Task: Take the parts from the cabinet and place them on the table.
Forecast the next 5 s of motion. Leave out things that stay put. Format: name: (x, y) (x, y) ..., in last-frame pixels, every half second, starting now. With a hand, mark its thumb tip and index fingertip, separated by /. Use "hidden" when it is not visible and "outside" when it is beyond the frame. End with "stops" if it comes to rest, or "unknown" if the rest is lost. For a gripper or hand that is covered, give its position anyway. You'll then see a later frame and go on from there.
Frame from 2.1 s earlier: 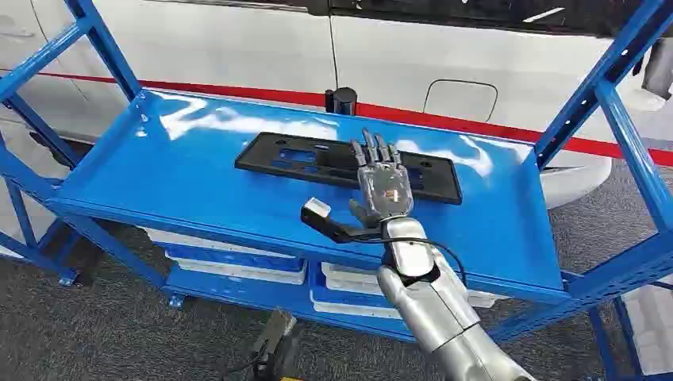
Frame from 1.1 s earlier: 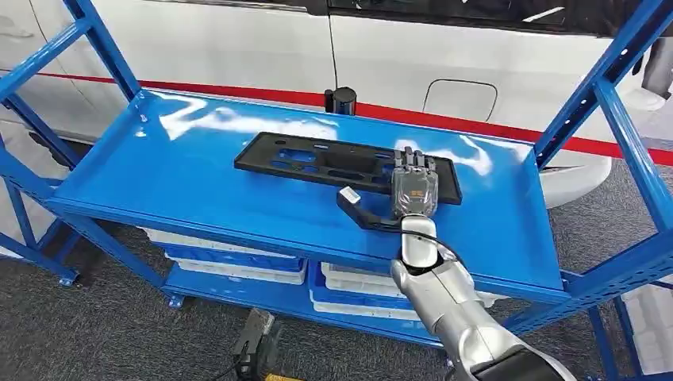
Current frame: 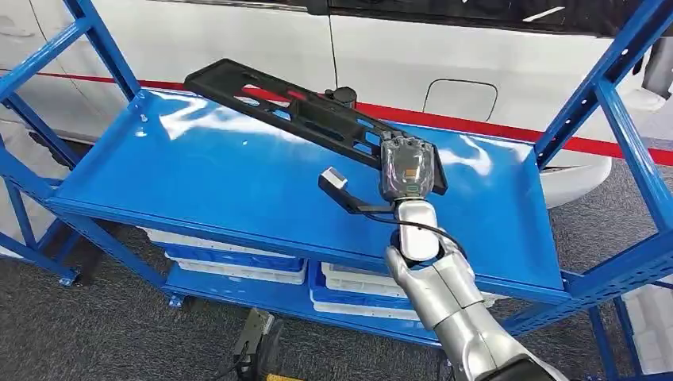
black plastic license plate holder: (319, 124) (289, 98) (259, 71) (231, 40) (258, 35) (293, 28) (342, 26) (371, 25) (400, 24) (427, 24) (449, 25)
right robot hand: (387, 160)/(384, 134) (380, 138)/(375, 111) (373, 118)/(366, 90) (364, 106)/(359, 76) (374, 107)/(370, 77) (383, 105)/(379, 77) (414, 109)/(412, 83) (422, 105)/(430, 84) (431, 101)/(448, 85) (441, 98)/(467, 87) (461, 98)/(487, 88)
left robot hand: (283, 327)/(269, 315) (299, 336)/(282, 316) (310, 342)/(291, 316) (301, 343)/(282, 310) (299, 340)/(278, 304) (295, 335)/(273, 302) (292, 338)/(270, 308) (283, 338)/(261, 310) (275, 338)/(252, 313) (269, 338)/(244, 314) (272, 336)/(246, 311)

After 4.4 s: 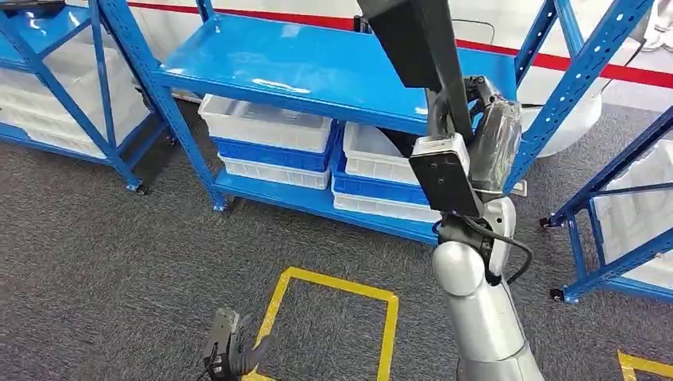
black plastic license plate holder: (423, 23) (445, 25) (467, 27) (475, 20) (469, 9) (448, 6) (440, 6) (439, 7) (481, 34) (502, 68) (532, 85)
right robot hand: (437, 98)/(463, 86) (457, 98)/(483, 88) (476, 98)/(503, 89) (485, 89)/(514, 81) (470, 74)/(502, 66) (463, 71)/(489, 61) (455, 67)/(480, 57) (454, 65)/(478, 57) (468, 104)/(501, 102) (483, 150)/(515, 146) (499, 172)/(532, 167)
left robot hand: (268, 338)/(244, 315) (271, 337)/(246, 312) (274, 335)/(247, 309) (274, 332)/(246, 305) (264, 330)/(239, 304) (261, 330)/(237, 306) (257, 327)/(233, 306) (258, 327)/(232, 306) (252, 330)/(229, 309) (251, 343)/(227, 322) (253, 345)/(229, 324)
person's hand with bracelet (right in image): outside outside outside outside outside outside (38, 133)/(55, 146) (87, 117)/(101, 130) (131, 108)/(141, 122) (195, 109)/(199, 123) (239, 109)/(240, 123)

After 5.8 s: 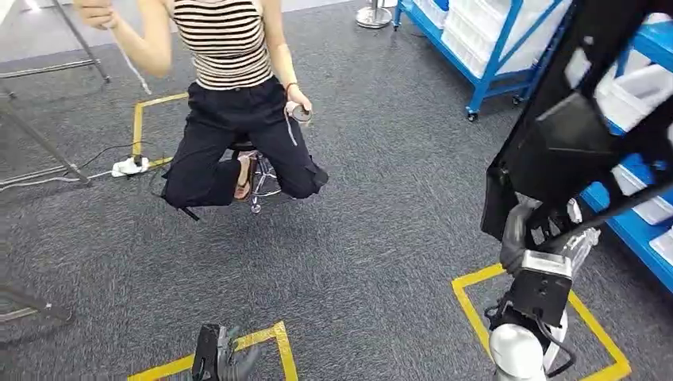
black plastic license plate holder: (580, 111) (587, 118) (581, 119) (563, 113) (542, 107) (551, 118) (573, 135) (586, 142) (594, 134) (598, 124) (592, 103)
right robot hand: (525, 205)/(558, 201) (533, 208)/(568, 204) (529, 207)/(562, 202) (511, 197)/(543, 193) (488, 187)/(521, 184) (496, 199)/(528, 196) (516, 215)/(550, 212) (528, 220)/(564, 218) (534, 212)/(571, 210) (539, 203)/(575, 200) (532, 183)/(567, 180)
left robot hand: (257, 347)/(232, 326) (254, 348)/(230, 327) (252, 348)/(227, 328) (242, 353)/(217, 333) (229, 364)/(202, 344) (232, 365)/(204, 346) (238, 360)/(213, 341) (243, 356)/(218, 337) (242, 353)/(218, 335) (241, 346)/(215, 329) (240, 340)/(213, 322)
person's hand with bracelet (right in image): (309, 108)/(307, 123) (365, 107)/(361, 123) (390, 114)/(384, 129) (421, 123)/(414, 136) (453, 128)/(446, 142) outside outside (643, 219)/(627, 232) (651, 227)/(646, 247) outside outside

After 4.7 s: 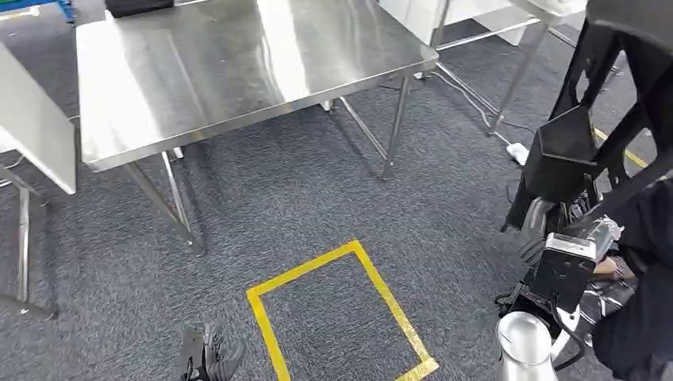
black plastic license plate holder: (599, 123) (587, 90) (565, 71) (551, 62) (545, 58) (545, 60) (543, 60) (541, 60) (543, 63) (539, 64) (535, 66)
right robot hand: (542, 201)/(577, 198) (525, 171)/(561, 169) (508, 149)/(543, 146) (499, 140)/(534, 136) (493, 138)/(528, 133) (494, 139)/(529, 135) (493, 139)/(528, 135) (490, 139)/(525, 135) stops
left robot hand: (242, 343)/(213, 325) (239, 337)/(212, 320) (235, 332)/(209, 315) (235, 327)/(208, 310) (235, 328)/(209, 311) (238, 328)/(213, 311) (239, 329)/(213, 312) (238, 329)/(212, 312) (240, 328)/(215, 312) (239, 332)/(213, 317) (238, 335)/(212, 322)

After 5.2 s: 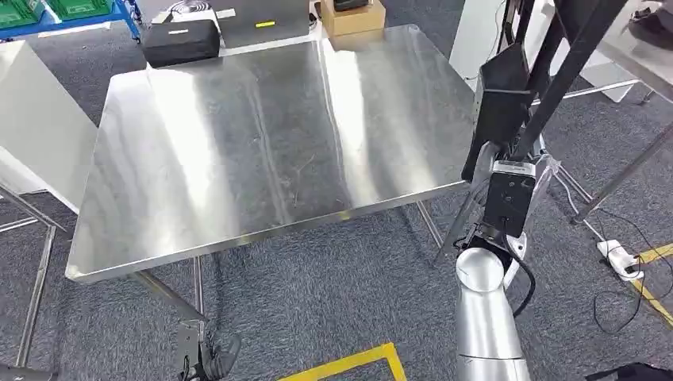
black plastic license plate holder: (533, 66) (477, 90) (421, 114) (378, 138) (384, 158) (387, 173) (379, 174) (389, 180) (386, 179) (387, 171) (389, 162)
right robot hand: (490, 144)/(523, 140) (466, 149)/(486, 138) (442, 155)/(450, 135) (423, 162)/(420, 136) (423, 175)/(419, 146) (421, 185)/(417, 152) (409, 183)/(407, 145) (391, 178)/(390, 133) (469, 208)/(533, 128) (504, 240)/(573, 161) (522, 268)/(580, 199)
left robot hand: (238, 337)/(211, 324) (237, 339)/(211, 326) (236, 341)/(210, 328) (237, 342)/(211, 329) (242, 341)/(217, 328) (243, 340)/(220, 326) (229, 334)/(210, 328) (228, 337)/(209, 330) (217, 338)/(200, 333) (211, 349)/(196, 338) (208, 361)/(193, 344)

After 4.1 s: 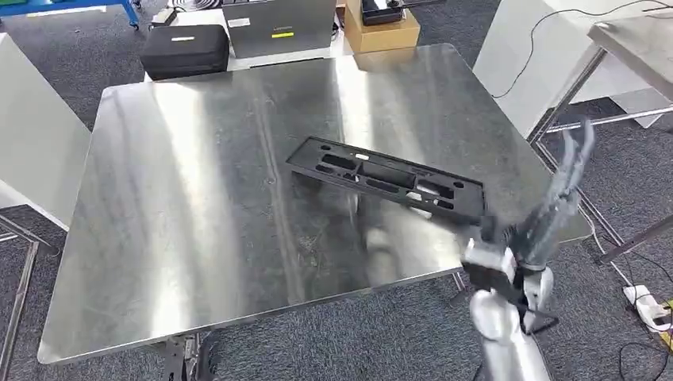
black plastic license plate holder: (386, 179) (388, 169) (389, 160) (391, 150) (388, 134) (395, 117) (392, 102) (402, 88) (396, 78) (388, 68) (384, 55)
right robot hand: (489, 218)/(568, 130) (508, 246)/(575, 168) (526, 273)/(582, 206) (545, 301)/(589, 244) (542, 302)/(589, 246) (544, 303)/(590, 249) (545, 303)/(590, 249) (548, 310)/(593, 257) (540, 308)/(580, 258) (536, 307)/(573, 258) (544, 312)/(584, 263)
left robot hand: (214, 339)/(198, 334) (211, 351)/(195, 339) (207, 363)/(193, 345) (203, 376)/(190, 350) (205, 373)/(193, 348) (203, 371)/(192, 345) (204, 372)/(193, 346) (200, 374)/(189, 347) (192, 377)/(181, 354) (189, 378)/(178, 356) (197, 373)/(186, 348)

